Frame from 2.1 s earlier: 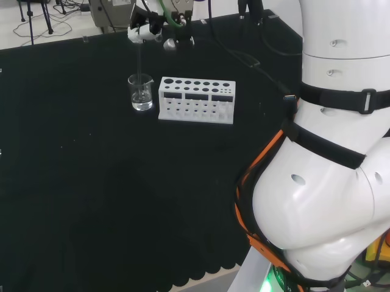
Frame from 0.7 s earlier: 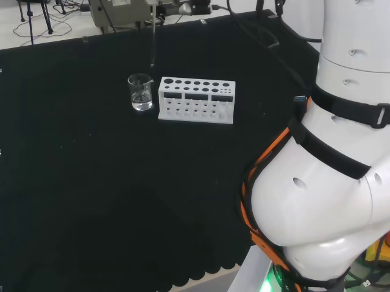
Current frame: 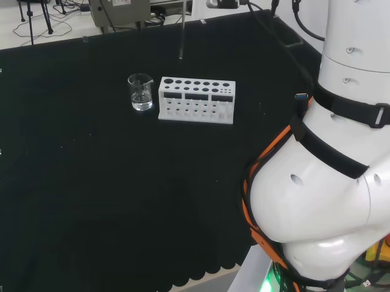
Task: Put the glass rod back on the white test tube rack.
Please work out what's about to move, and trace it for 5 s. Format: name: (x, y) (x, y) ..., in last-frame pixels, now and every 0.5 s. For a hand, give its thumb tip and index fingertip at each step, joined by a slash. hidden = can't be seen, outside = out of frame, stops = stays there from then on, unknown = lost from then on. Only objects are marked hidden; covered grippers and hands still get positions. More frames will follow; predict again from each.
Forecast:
glass rod: (183, 22) (191, 27) (195, 30) (195, 32) (193, 36) (191, 42) (186, 47) (185, 46) (196, 41) (195, 44) (192, 43)
five-fingered robot hand: (185, 0)/(182, 0) (194, 0)/(191, 0) (196, 2)/(193, 0) (195, 3)/(192, 0) (193, 8)/(190, 4) (190, 13)/(187, 8) (186, 19)/(183, 14) (185, 18)/(182, 13) (196, 13)/(193, 9) (195, 16)/(191, 11) (192, 15)/(189, 10)

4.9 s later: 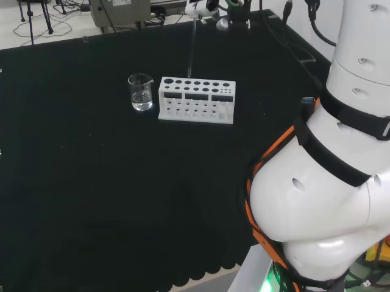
glass rod: (193, 43) (191, 45) (190, 47) (189, 48) (191, 49) (191, 54) (189, 63) (188, 69) (188, 72) stops
five-fingered robot hand: (193, 15)/(190, 10) (191, 17)/(188, 12) (190, 19)/(186, 14) (189, 20)/(185, 15) (191, 21)/(187, 16) (190, 26)/(187, 21) (188, 36)/(185, 31) (186, 43)/(183, 39) (186, 47)/(183, 42) (185, 49)/(182, 40) (184, 50)/(180, 36)

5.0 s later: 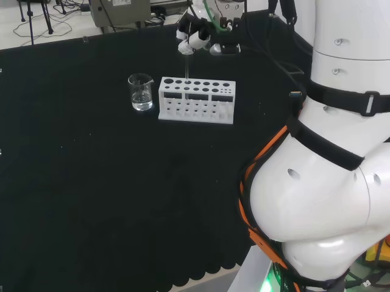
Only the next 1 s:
robot's hand: (181, 47) (188, 50) (190, 49)

